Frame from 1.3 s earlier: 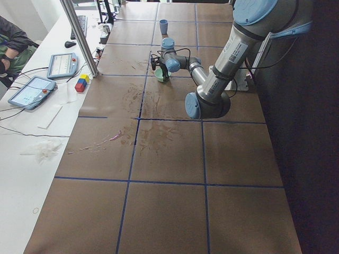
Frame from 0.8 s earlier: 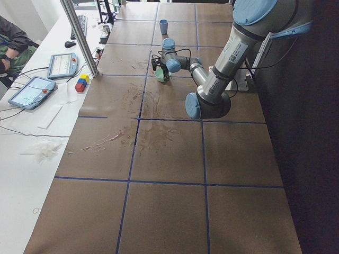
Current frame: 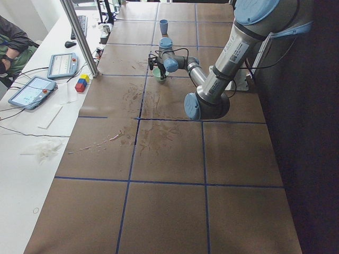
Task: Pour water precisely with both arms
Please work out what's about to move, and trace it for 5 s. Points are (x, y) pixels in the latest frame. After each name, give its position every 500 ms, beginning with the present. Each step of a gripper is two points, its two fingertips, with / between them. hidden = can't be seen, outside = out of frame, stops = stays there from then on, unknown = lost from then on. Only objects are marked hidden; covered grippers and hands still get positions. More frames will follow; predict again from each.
light green bowl: (159, 74) hidden hidden hidden hidden (156, 143) (157, 144) (157, 145) (157, 145) (157, 145) hidden
robot's left gripper: (162, 79)/(162, 79) (158, 83)/(158, 83) (153, 96)/(153, 96) (152, 119)/(152, 119) (156, 140)/(156, 140) (157, 148)/(157, 148) (157, 150)/(157, 150) (156, 151)/(157, 148) (153, 149)/(155, 141) (145, 155)/(150, 140) (138, 170)/(146, 154)

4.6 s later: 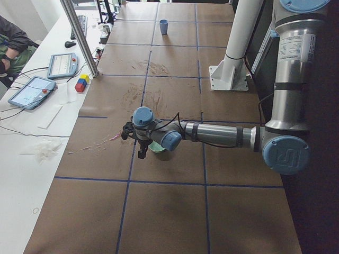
robot's left gripper: (144, 156)/(150, 141) (138, 172)/(146, 155) (148, 186)/(153, 167) (156, 189)/(160, 170) (166, 184)/(169, 165) (167, 182)/(170, 163) (165, 182)/(168, 163) stops
robot's right gripper: outside outside outside (170, 0)/outside (172, 1)/outside (173, 2)/outside (174, 2)/outside stops

